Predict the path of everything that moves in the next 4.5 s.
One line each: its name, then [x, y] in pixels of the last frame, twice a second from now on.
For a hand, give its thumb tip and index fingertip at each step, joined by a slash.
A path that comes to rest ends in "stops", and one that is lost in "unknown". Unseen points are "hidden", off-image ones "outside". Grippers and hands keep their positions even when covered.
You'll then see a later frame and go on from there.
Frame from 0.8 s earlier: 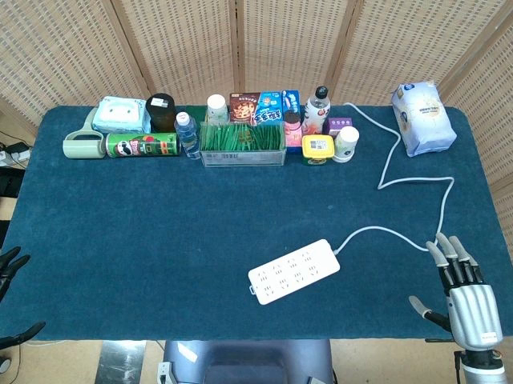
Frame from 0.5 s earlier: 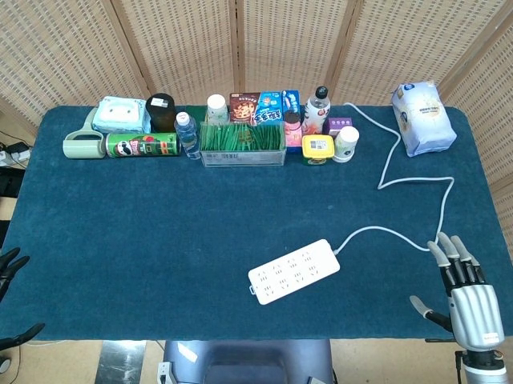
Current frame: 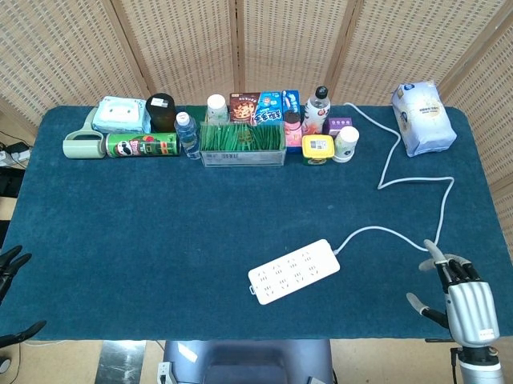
right robot hand: [409, 295]/[426, 242] [378, 280]/[373, 242] [349, 278]/[337, 256] [330, 277]/[318, 258] [329, 275]/[318, 258] [330, 274]/[319, 257] [329, 274]/[319, 257] [329, 274]/[319, 257] [329, 274]/[319, 258] [329, 267]/[319, 240]

